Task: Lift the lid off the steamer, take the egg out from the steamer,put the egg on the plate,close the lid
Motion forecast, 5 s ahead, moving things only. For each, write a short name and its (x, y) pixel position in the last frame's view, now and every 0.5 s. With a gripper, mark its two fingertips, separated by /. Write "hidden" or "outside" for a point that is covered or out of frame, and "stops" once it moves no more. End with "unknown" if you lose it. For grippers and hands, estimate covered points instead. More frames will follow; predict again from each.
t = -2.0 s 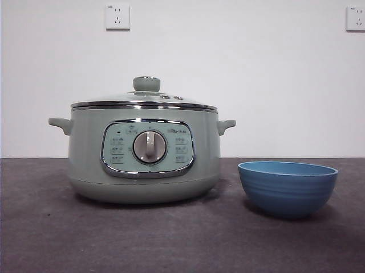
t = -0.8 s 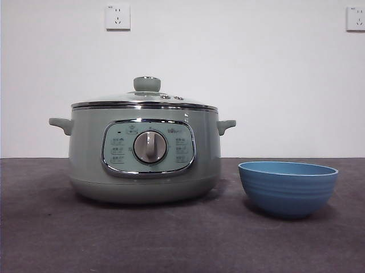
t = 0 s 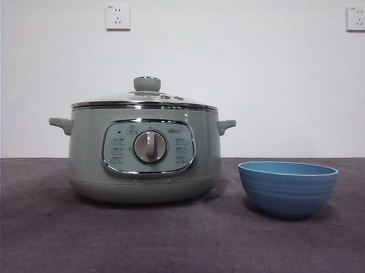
glass lid with green knob: (144, 98) (144, 98) (144, 98) (144, 98) (144, 98) (144, 98) (144, 98) (144, 98) (144, 93) (114, 12) hidden
left gripper: outside outside outside (101, 22)/(135, 1) (120, 55)/(155, 40) (133, 84)/(167, 72) (134, 93)/(169, 84) (137, 92)/(164, 87) (136, 84)/(158, 80) outside outside

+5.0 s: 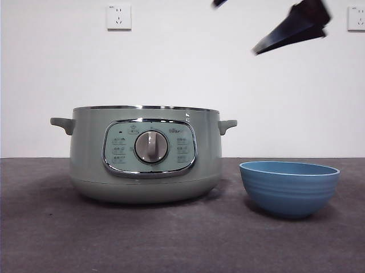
brown egg: hidden hidden hidden hidden hidden (185, 44) hidden (293, 86) (294, 122) hidden hidden
right gripper: (214, 7)/(254, 53) (141, 82)/(187, 97) (124, 128)/(170, 132) (126, 157)/(164, 159) (130, 162)/(154, 164) (158, 71)/(185, 75) outside (269, 92)/(301, 89) (269, 150)/(300, 145) (268, 201)/(298, 197) (266, 204)/(297, 199)

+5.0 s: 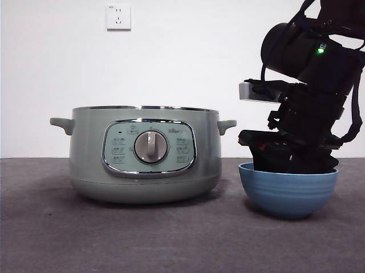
glass lid with green knob: hidden hidden hidden (119, 4) (135, 49) (145, 72) (144, 84) (144, 94) (146, 96) stops
left gripper: outside outside outside outside (129, 30)/(156, 30) (139, 57)/(164, 55) (140, 72)/(163, 70) (141, 85)/(163, 82) (141, 89)/(164, 86) (140, 90)/(162, 88) (138, 90)/(165, 88)
right gripper: (267, 204)/(298, 200) (251, 186)/(283, 183) (276, 5)/(317, 19) outside outside outside outside outside outside outside outside

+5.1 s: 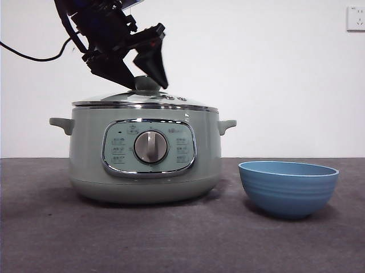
left gripper: (137, 90)/(167, 88) (135, 81)/(168, 76) (113, 23)/(147, 11) outside outside outside outside outside outside outside outside

